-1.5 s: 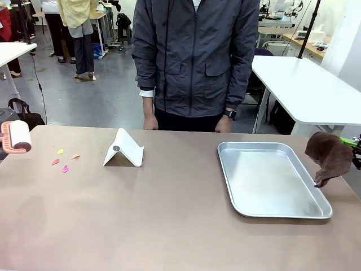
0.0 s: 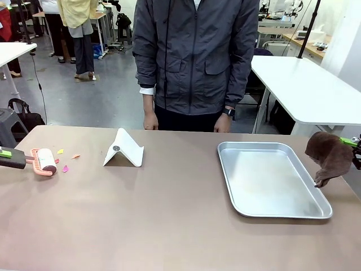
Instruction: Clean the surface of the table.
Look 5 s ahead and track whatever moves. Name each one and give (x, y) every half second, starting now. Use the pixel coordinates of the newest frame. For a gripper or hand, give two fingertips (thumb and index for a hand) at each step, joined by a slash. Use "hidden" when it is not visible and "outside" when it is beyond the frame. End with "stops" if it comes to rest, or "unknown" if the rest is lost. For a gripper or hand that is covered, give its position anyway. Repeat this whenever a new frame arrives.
pink lint roller with black handle: (28, 160) (42, 156) (57, 151) (67, 144) (35, 129) hidden hidden hidden (11, 127) (21, 114) (23, 127)
red paper scrap: (55, 161) (64, 154) (73, 147) (88, 150) (67, 123) hidden hidden hidden (25, 120) (39, 103) hidden
magenta paper scrap: (65, 169) hidden hidden hidden (57, 140) hidden hidden hidden (18, 131) (37, 118) (43, 133)
orange paper scrap: (76, 156) hidden hidden (89, 141) hidden hidden hidden hidden hidden hidden hidden
hand on the right: (216, 131)/(219, 136) (216, 131)/(220, 136) (217, 131)/(220, 136) (217, 132)/(221, 137) (218, 132)/(221, 137) (218, 134)/(222, 139) stops
robot's left gripper: (10, 156)/(7, 161) (26, 151)/(23, 156) (46, 145)/(43, 150) (57, 138)/(53, 142) (13, 125)/(13, 131) outside outside outside outside (3, 104)/(1, 110) (5, 129)/(2, 133)

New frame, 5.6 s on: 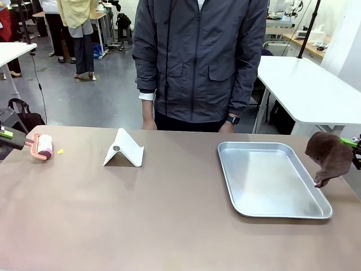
pink lint roller with black handle: (25, 143) (47, 139) (56, 135) (29, 148) (12, 176) (12, 183) (12, 183) (15, 170) (33, 152) (70, 137) (107, 123)
brown towel: (329, 157) (329, 157) (329, 157) (329, 157) (329, 157) (329, 157) (329, 157) (323, 151) (300, 148) (258, 155) (217, 161)
yellow paper scrap: (60, 151) hidden hidden hidden hidden hidden hidden hidden hidden hidden (142, 120)
red paper scrap: hidden hidden (74, 133) (46, 142) (18, 167) (17, 174) (18, 174) (25, 162) (47, 147) (84, 139) (121, 131)
robot's left gripper: (12, 136)/(8, 140) (35, 132)/(31, 136) (48, 127)/(44, 131) (10, 126)/(8, 132) outside outside outside outside outside (57, 94)/(54, 101) (104, 104)/(98, 108)
robot's right gripper: (339, 144)/(340, 142) (339, 144)/(340, 142) (339, 144)/(340, 142) (339, 144)/(341, 142) (339, 144)/(340, 142) (339, 144)/(340, 142) (339, 144)/(340, 142) (339, 144)/(340, 142) (301, 119)/(302, 118) (222, 128)/(223, 126) (200, 146)/(200, 144)

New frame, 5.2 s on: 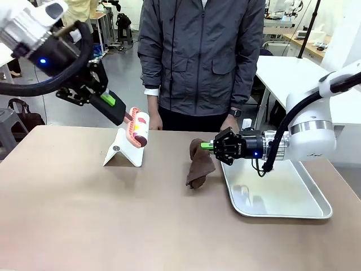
pink lint roller with black handle: (122, 117) (129, 117) (129, 126) (131, 125) (133, 127) (132, 134) (132, 136) (132, 138) (130, 139) stops
brown towel: (200, 164) (201, 167) (201, 167) (200, 167) (196, 171) (195, 172) (194, 173) (194, 173) stops
yellow paper scrap: (142, 120) (145, 121) (143, 130) (143, 131) (142, 135) (139, 142) (138, 143) (138, 146) stops
red paper scrap: (136, 128) (140, 127) (138, 135) (139, 135) hidden hidden hidden hidden hidden hidden hidden
magenta paper scrap: hidden hidden hidden hidden (146, 131) (142, 137) (141, 139) (141, 141) stops
robot's left gripper: (112, 104)/(106, 108) (124, 104)/(118, 107) (124, 114)/(118, 117) (125, 113)/(119, 116) (130, 115)/(124, 118) (127, 123)/(121, 125) (129, 126)/(124, 127) (129, 126)/(123, 128) (131, 127)/(118, 130) (133, 119)/(110, 127) (122, 111)/(97, 121)
robot's right gripper: (201, 148)/(201, 147) (202, 152)/(202, 150) (203, 151)/(203, 150) (203, 152)/(203, 150) (198, 158)/(198, 157) (196, 157)/(196, 156) (195, 160)/(194, 158) (195, 161)/(195, 159) (201, 170)/(195, 149) stops

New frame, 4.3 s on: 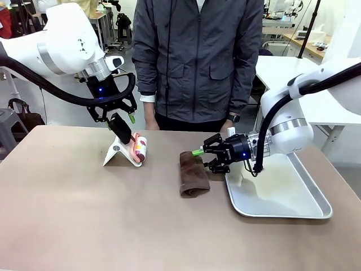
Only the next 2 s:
robot's left gripper: (133, 123)/(114, 129) (126, 113)/(101, 121) (118, 110)/(94, 122) (100, 110)/(89, 129) (65, 112)/(77, 137)
robot's right gripper: (198, 169)/(194, 153) (201, 171)/(194, 149) (205, 164)/(200, 141) (230, 162)/(235, 137) (250, 170)/(263, 145)

